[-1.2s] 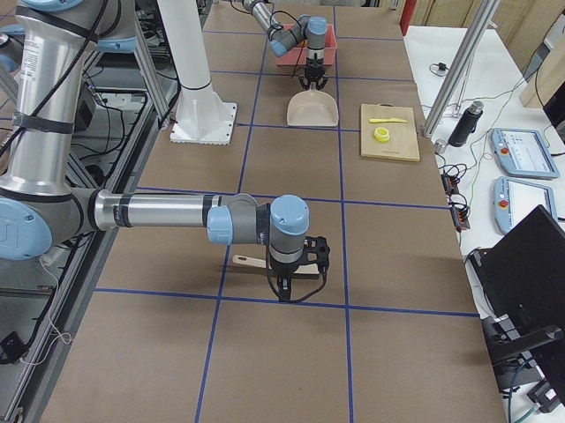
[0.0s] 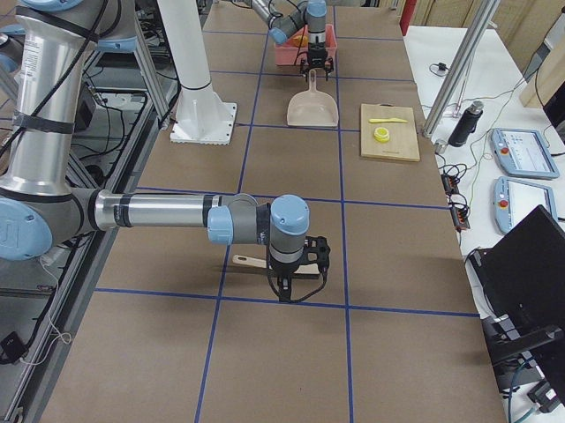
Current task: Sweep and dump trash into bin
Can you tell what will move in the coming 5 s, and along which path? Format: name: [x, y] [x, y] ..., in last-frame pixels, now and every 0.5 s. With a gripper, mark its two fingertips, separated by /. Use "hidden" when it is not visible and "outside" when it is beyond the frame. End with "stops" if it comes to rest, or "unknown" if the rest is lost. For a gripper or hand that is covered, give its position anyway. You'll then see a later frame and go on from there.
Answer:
robot's left gripper: [325, 85]/[307, 85] [341, 65]/[323, 70] [352, 44]/[339, 54] [354, 30]/[343, 41] [345, 12]/[338, 21] [318, 2]/[315, 9] outside/[296, 5] outside/[294, 2] outside/[297, 0] stops
robot's right gripper: [282, 267]/[284, 297] [282, 268]/[283, 297] [281, 269]/[282, 298] [280, 271]/[281, 301] [281, 272]/[282, 301] [282, 271]/[283, 301] [282, 271]/[283, 301] [282, 271]/[283, 301] [282, 273]/[283, 303] [286, 271]/[289, 301] [298, 262]/[303, 291]

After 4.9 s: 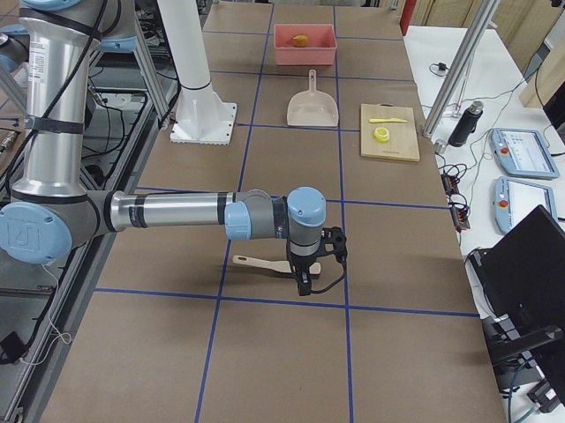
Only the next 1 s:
robot's right gripper: [297, 263]/[302, 292] [301, 267]/[306, 297] [310, 263]/[315, 292]

